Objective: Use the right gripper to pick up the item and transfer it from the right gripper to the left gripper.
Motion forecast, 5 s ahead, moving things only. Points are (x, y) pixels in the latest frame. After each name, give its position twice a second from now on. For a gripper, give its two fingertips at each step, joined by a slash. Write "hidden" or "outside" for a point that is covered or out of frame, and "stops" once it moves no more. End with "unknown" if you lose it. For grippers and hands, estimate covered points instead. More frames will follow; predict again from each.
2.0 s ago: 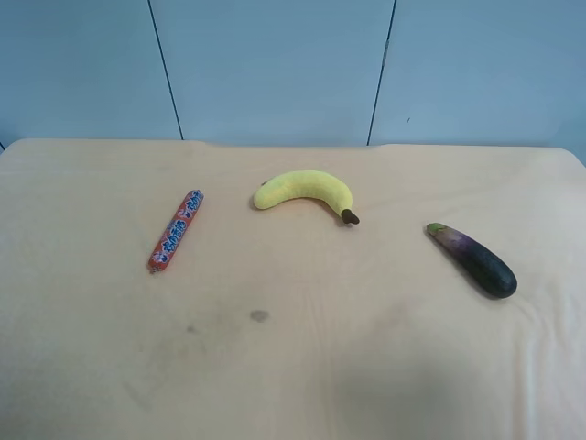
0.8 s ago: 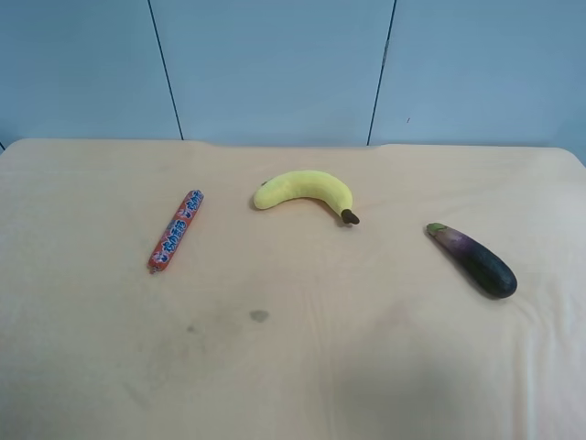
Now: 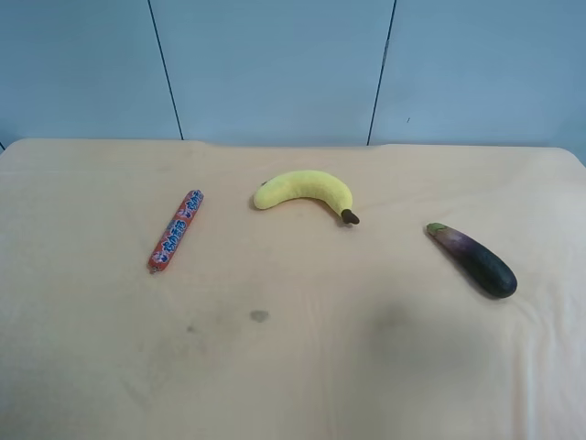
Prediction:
right gripper: outside outside outside (550, 264)/(554, 230) (489, 260)/(492, 232) (455, 283)/(461, 252) (457, 297)/(462, 263) (458, 310)/(462, 274) (475, 312)/(478, 276) (476, 302)/(479, 267) (474, 300)/(478, 265)

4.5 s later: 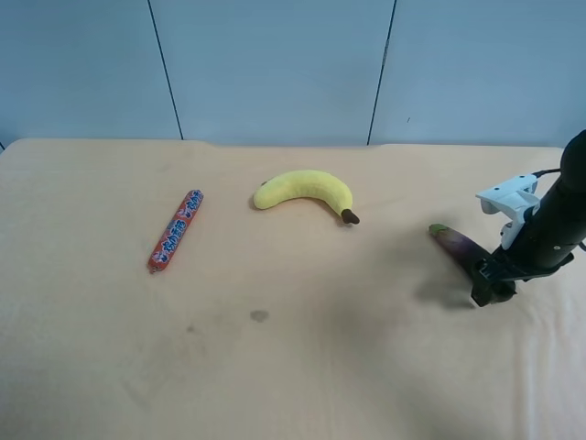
purple eggplant: (475, 264) (475, 264) (475, 264) (475, 260) (458, 225) (370, 147) (292, 94) (258, 44) (258, 18) (258, 5) (258, 5)
right gripper: (476, 302)/(479, 267) (474, 300)/(478, 265) (472, 299)/(478, 264) (466, 278)/(479, 261) (453, 254)/(465, 229) (371, 189)/(382, 159) (302, 162)/(301, 131) (264, 127)/(256, 89) (259, 105)/(248, 61) (260, 95)/(247, 46) (260, 95)/(247, 46)

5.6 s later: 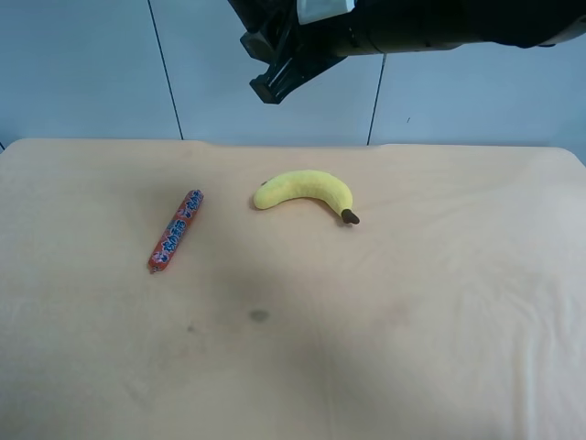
purple eggplant: (258, 5) (258, 5) (258, 5) (258, 5) (258, 5) (258, 5) (258, 5) (258, 5) (254, 18) (244, 63) (242, 68)
left gripper: outside outside outside outside outside (69, 23)/(54, 0) (117, 32)/(119, 0) (135, 44)/(164, 12) (155, 81)/(228, 42) (152, 69)/(226, 33) (173, 52)/(248, 19)
right gripper: (260, 95)/(247, 46) (260, 95)/(247, 46) (260, 95)/(247, 46) (260, 95)/(247, 46) (260, 95)/(247, 46) (260, 95)/(247, 46) (260, 95)/(247, 46) (257, 91)/(246, 45) (245, 93)/(243, 58) (232, 133)/(237, 107) (228, 137)/(236, 113)

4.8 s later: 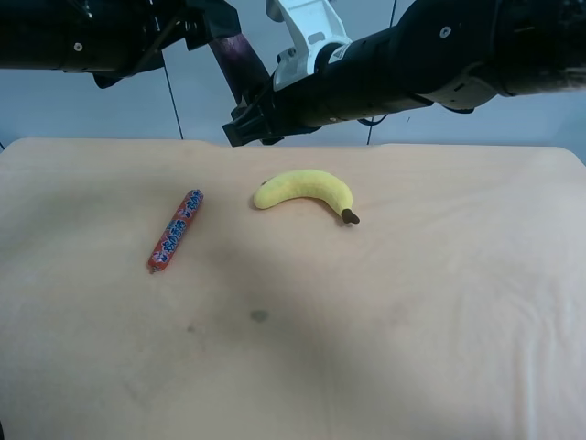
left gripper: (162, 58)/(237, 24) (185, 45)/(260, 13) (195, 60)/(266, 34) (205, 57)/(272, 33) (226, 56)/(271, 36) (253, 55)/(266, 43) (253, 55)/(266, 43) (252, 55)/(265, 44) (250, 56)/(264, 46) (249, 57)/(263, 47) (242, 57)/(261, 49)
right gripper: (229, 137)/(236, 113) (228, 137)/(236, 114) (227, 136)/(236, 115) (227, 137)/(236, 116) (227, 139)/(236, 117) (226, 140)/(236, 119) (226, 140)/(236, 119) (224, 139)/(237, 125) (218, 137)/(239, 143) (213, 136)/(241, 156) (224, 74)/(276, 90)

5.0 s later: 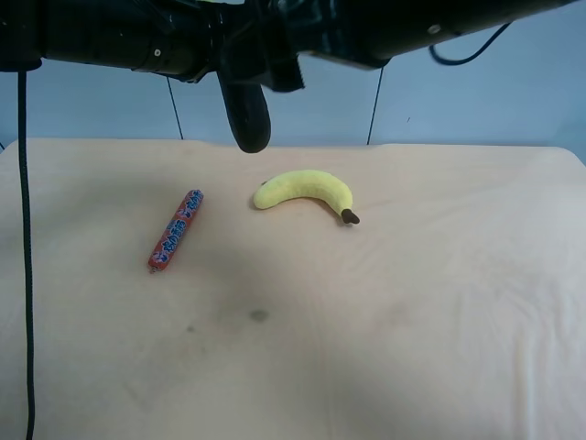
purple eggplant: (238, 77) (238, 77) (238, 80) (238, 83) (223, 100) (200, 124) (178, 148) (165, 217) (166, 247) (166, 247) (174, 254)
left gripper: (242, 57)/(261, 49) (242, 57)/(261, 50) (242, 61)/(263, 53) (242, 65)/(265, 57) (228, 82)/(251, 75) (207, 107)/(229, 101) (186, 131)/(206, 127) (180, 199)/(197, 201) (180, 229)/(199, 233) stops
right gripper: (225, 69)/(279, 84) (403, 76)/(502, 84) outside outside outside outside outside outside outside outside outside

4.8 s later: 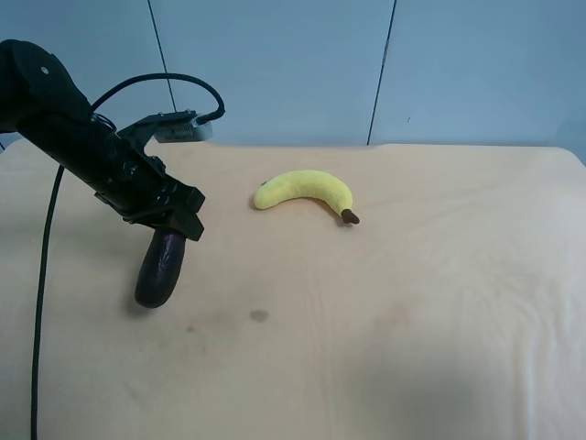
purple eggplant: (166, 247) (188, 264) (207, 279) (217, 288) (228, 296) stops
left gripper: (180, 229)/(199, 233) (170, 224)/(210, 229) (160, 218)/(217, 224) (154, 209)/(213, 213) (147, 201)/(209, 203) (53, 202)/(130, 211) outside outside outside outside outside

